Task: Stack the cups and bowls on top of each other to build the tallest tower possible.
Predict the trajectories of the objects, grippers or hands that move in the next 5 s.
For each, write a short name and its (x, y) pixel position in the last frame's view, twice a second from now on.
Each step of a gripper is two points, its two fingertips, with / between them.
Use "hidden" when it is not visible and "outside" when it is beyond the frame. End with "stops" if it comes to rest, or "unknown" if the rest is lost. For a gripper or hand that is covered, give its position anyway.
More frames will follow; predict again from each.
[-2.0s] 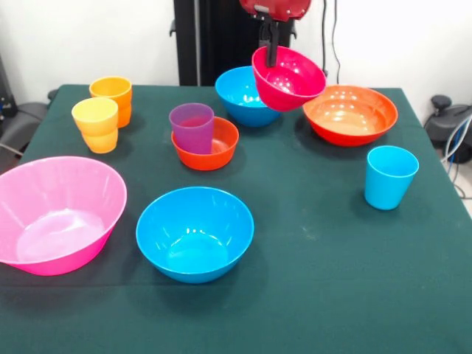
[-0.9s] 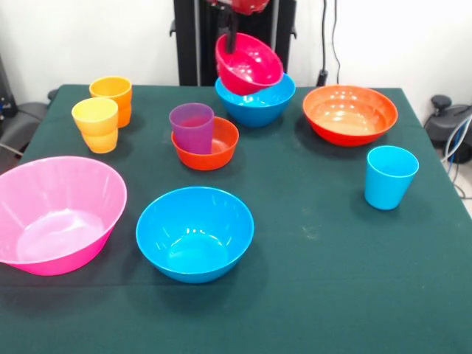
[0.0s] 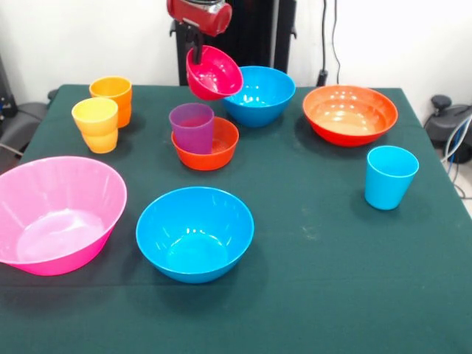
magenta bowl: (213, 73) (197, 60) (178, 34) (210, 45) (246, 60) (232, 67) (208, 70) (203, 78) (195, 92) (191, 106) (185, 109)
purple cup: (192, 129) (192, 129) (192, 129) (192, 129) (192, 129) (192, 129) (192, 129) (192, 129) (194, 131) (193, 137) (194, 139)
gripper: (194, 62)/(194, 62) (173, 45)/(173, 45) (157, 18)/(157, 18) (196, 34)/(196, 34) (235, 51)/(235, 51) (212, 57)/(212, 57) (184, 54)/(184, 54) (184, 66)/(184, 66) (177, 81)/(177, 81) (169, 97)/(169, 97) (162, 104)/(162, 104)

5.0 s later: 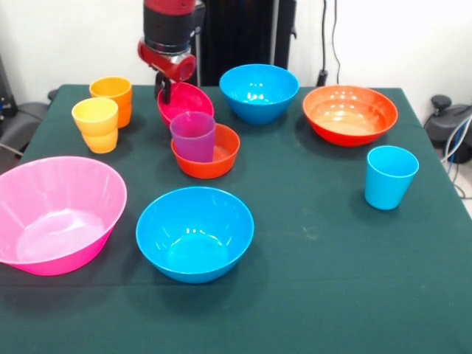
magenta bowl: (185, 108) (184, 120) (206, 136) (237, 137) (251, 116) (248, 74) (226, 61) (242, 100) (264, 133) (246, 142) (221, 97)
purple cup: (193, 138) (199, 153) (215, 172) (235, 177) (235, 177) (235, 177) (235, 177) (235, 177) (232, 184) (218, 194) (223, 186)
small orange bowl: (206, 150) (211, 164) (228, 184) (247, 194) (247, 194) (247, 194) (247, 194) (247, 194) (245, 195) (235, 199) (237, 195)
blue bowl: (195, 235) (195, 235) (195, 236) (194, 237) (194, 237) (194, 237) (194, 237) (194, 237) (187, 244) (172, 262) (170, 265)
gripper: (164, 101)/(164, 101) (161, 112)/(161, 112) (179, 131)/(179, 131) (209, 138)/(209, 138) (224, 121)/(224, 121) (233, 75)/(233, 75) (203, 47)/(203, 47) (207, 81)/(207, 81) (237, 125)/(237, 125) (220, 139)/(220, 139) (189, 99)/(189, 99)

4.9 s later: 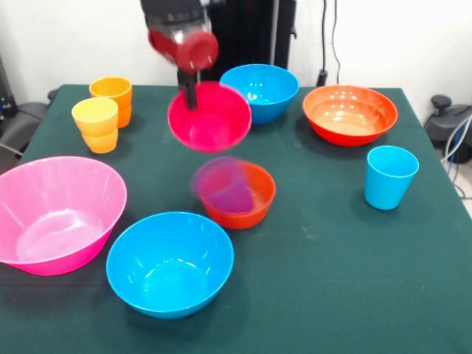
magenta bowl: (209, 117) (265, 18) (314, 2) (290, 22) (260, 70) (272, 89) (272, 89) (219, 112) (186, 137) (217, 140) (247, 140)
purple cup: (223, 186) (226, 184) (234, 183) (243, 181) stops
gripper: (189, 100)/(189, 100) outside outside (260, 16)/(260, 16) (233, 61)/(233, 61) (251, 79)/(251, 79) (250, 78)/(250, 78) (196, 102)/(196, 102) (167, 124)/(167, 124) (190, 129)/(190, 129) (224, 128)/(224, 128)

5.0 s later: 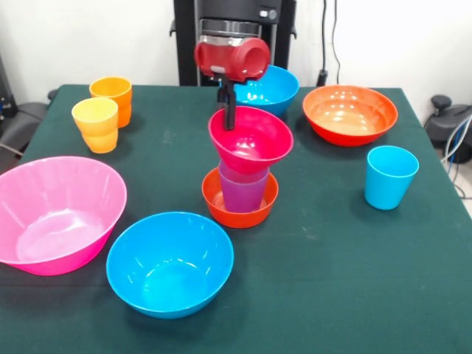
magenta bowl: (250, 139) (258, 136) (238, 135) (241, 138) (252, 139) (260, 140) (260, 140) (259, 142) (248, 143) (228, 142) (240, 150)
gripper: (224, 128)/(224, 128) (234, 123)/(234, 123) (213, 123)/(213, 123) (201, 124)/(201, 124) (232, 129)/(232, 129) (236, 128)/(236, 128) (236, 128)/(236, 128) (237, 130)/(237, 130) (228, 132)/(228, 132) (206, 130)/(206, 130) (212, 136)/(212, 136)

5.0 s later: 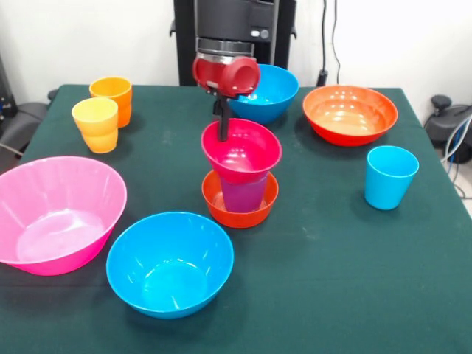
magenta bowl: (241, 150) (261, 153) (261, 153) (258, 152) (251, 149) (255, 145) (252, 146) (244, 149) (235, 153) (228, 154) (228, 155)
purple cup: (243, 181) (243, 181) (243, 181) (243, 181) (244, 181) (248, 181) (248, 181) (243, 182) (237, 183) stops
gripper: (217, 138)/(217, 138) (238, 141)/(238, 141) (237, 141)/(237, 141) (235, 140)/(235, 140) (231, 137)/(231, 137) (235, 133)/(235, 133) (236, 134)/(236, 134) (228, 138)/(228, 138) (217, 142)/(217, 142) (212, 143)/(212, 143) (211, 144)/(211, 144)

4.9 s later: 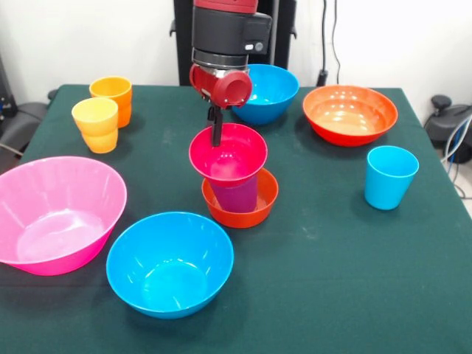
magenta bowl: (228, 155) (228, 156) (233, 158) (243, 162) (248, 164) (249, 163) (252, 154) (252, 151) (246, 145) (234, 139) (231, 139)
purple cup: (234, 184) (234, 184) (236, 184) (242, 184) (244, 183) (245, 183) (247, 182) (247, 181) (244, 178) (234, 175) (232, 175)
gripper: (211, 144)/(211, 144) (212, 144)/(212, 144) (216, 146)/(216, 146) (226, 149)/(226, 149) (232, 152)/(232, 152) (234, 151)/(234, 151) (240, 142)/(240, 142) (241, 140)/(241, 140) (234, 132)/(234, 132) (218, 127)/(218, 127) (216, 127)/(216, 127)

